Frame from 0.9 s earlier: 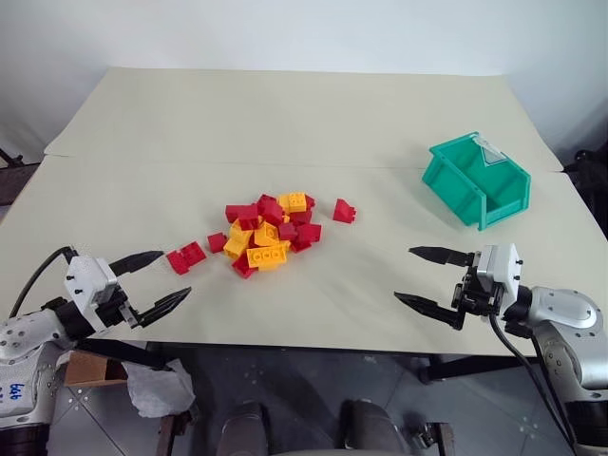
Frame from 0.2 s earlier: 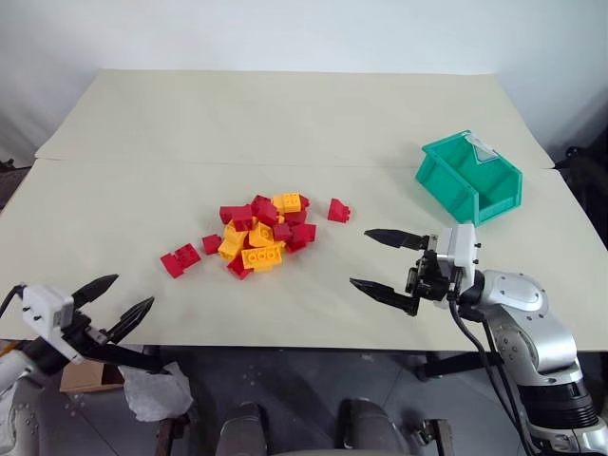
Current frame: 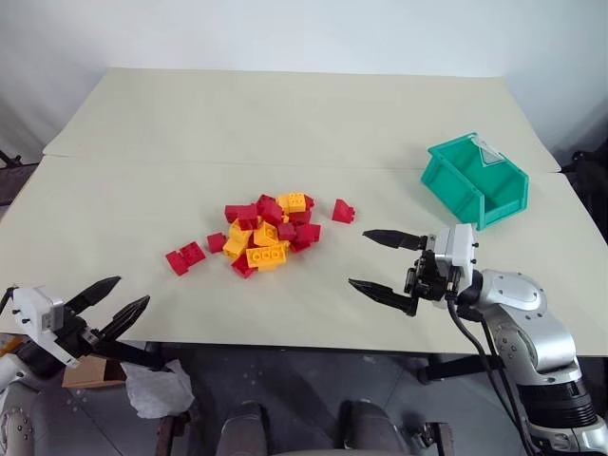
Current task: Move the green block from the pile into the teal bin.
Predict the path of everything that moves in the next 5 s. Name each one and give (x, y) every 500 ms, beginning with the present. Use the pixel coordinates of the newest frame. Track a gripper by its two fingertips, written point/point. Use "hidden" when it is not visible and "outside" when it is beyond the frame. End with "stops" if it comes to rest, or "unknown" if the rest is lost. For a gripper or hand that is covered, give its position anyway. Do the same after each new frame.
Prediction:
green block: hidden hidden (250, 227) (250, 227) (250, 227) (250, 227) (250, 227) (254, 226) (274, 204) (369, 244) (406, 271)
red block: (235, 213) (235, 213) (229, 194) (231, 163) (223, 167) (221, 168) (221, 168) (221, 168) hidden (221, 168) (221, 168)
red block: (248, 217) (248, 217) (233, 203) (227, 183) stops
square yellow block: (266, 235) (266, 235) (257, 199) (253, 178) stops
curved yellow block: (239, 234) (239, 234) (219, 213) (215, 211) (215, 211) (215, 211) hidden hidden hidden (215, 211) (215, 211)
left gripper: (121, 276)/(150, 295) (258, 269)/(259, 273) (255, 207)/(256, 210) (246, 226)/(247, 230) (179, 247)/(185, 256) (168, 239)/(193, 262) (225, 223)/(251, 244) (247, 220)/(263, 233) (268, 196)/(277, 211) (366, 231)/(369, 252) (396, 228)/(396, 264)
right gripper: (362, 233)/(348, 278) (388, 237)/(369, 281) (396, 237)/(373, 280) (389, 238)/(367, 280) (384, 234)/(363, 279) (381, 234)/(360, 278) (382, 237)/(359, 278) (384, 238)/(357, 278) (398, 240)/(369, 280) (459, 269)/(419, 301) (482, 288)/(436, 315)

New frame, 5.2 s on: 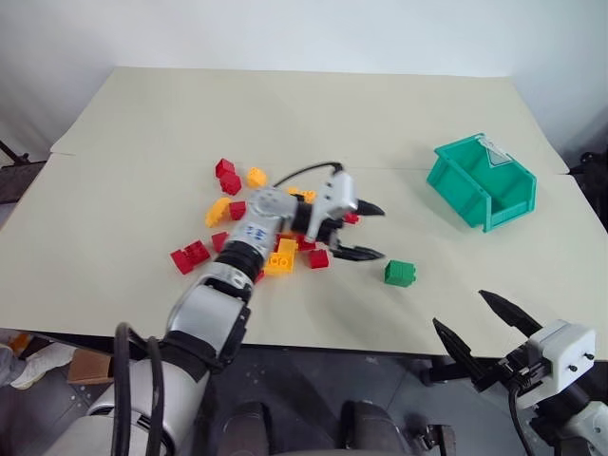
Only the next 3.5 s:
green block: (400, 274) (400, 274) (398, 270) (401, 258) (436, 212) (493, 151) (486, 173) (480, 190)
left gripper: (385, 213)/(385, 256) (271, 217)/(275, 262) (244, 237)/(251, 282) (255, 241)/(264, 285) (265, 221)/(280, 262) (273, 204)/(295, 241) (252, 215)/(272, 252) (235, 223)/(255, 260)
right gripper: (478, 291)/(432, 318) (484, 268)/(450, 304) (441, 255)/(422, 288) (401, 247)/(394, 270) (436, 208)/(425, 222) (491, 152)/(472, 162) (473, 185)/(452, 211) (459, 212)/(435, 251)

